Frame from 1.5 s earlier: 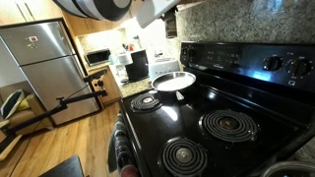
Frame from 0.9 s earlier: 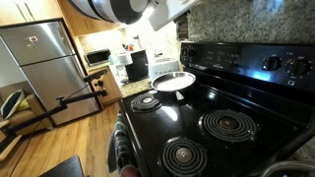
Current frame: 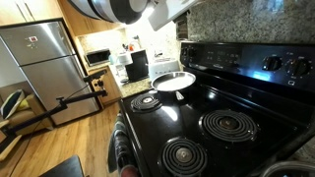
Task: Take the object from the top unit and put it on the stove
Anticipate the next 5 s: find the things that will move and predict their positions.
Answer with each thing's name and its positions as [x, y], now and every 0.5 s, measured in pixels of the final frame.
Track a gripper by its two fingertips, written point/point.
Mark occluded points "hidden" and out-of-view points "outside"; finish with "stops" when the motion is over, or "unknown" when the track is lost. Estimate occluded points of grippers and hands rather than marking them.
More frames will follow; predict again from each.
glass spice jar: [182, 28] [187, 31] [191, 34] [198, 37] [216, 43] [230, 53] [227, 58] [220, 61] [214, 65] [215, 75] [216, 85]
gripper: [189, 10]/[177, 19] [189, 10]/[177, 19] [191, 12]/[179, 21] [207, 19]/[193, 27] [225, 24]/[211, 33] [242, 37]/[226, 46] [237, 49]/[222, 56] [223, 50]/[210, 58] [224, 51]/[210, 58] [231, 68]/[218, 75] [229, 74]/[217, 81]

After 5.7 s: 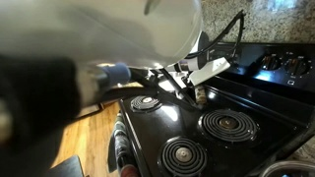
glass spice jar: [200, 94] [196, 87] hidden hidden hidden hidden hidden hidden hidden hidden hidden
gripper: [204, 82]/[194, 88] [200, 75]/[191, 80] [202, 72]/[193, 77] [202, 72]/[194, 78] [197, 73]/[190, 80] [198, 68]/[191, 75] [210, 72]/[202, 78] [211, 73]/[204, 79] [212, 79]/[204, 85] [215, 82]/[207, 87] [215, 83]/[207, 88]

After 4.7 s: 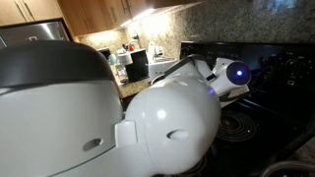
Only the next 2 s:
gripper: [214, 81]/[206, 86] [215, 83]/[207, 88] [216, 83]/[206, 88] [216, 82]/[202, 90] [218, 85]/[205, 95]

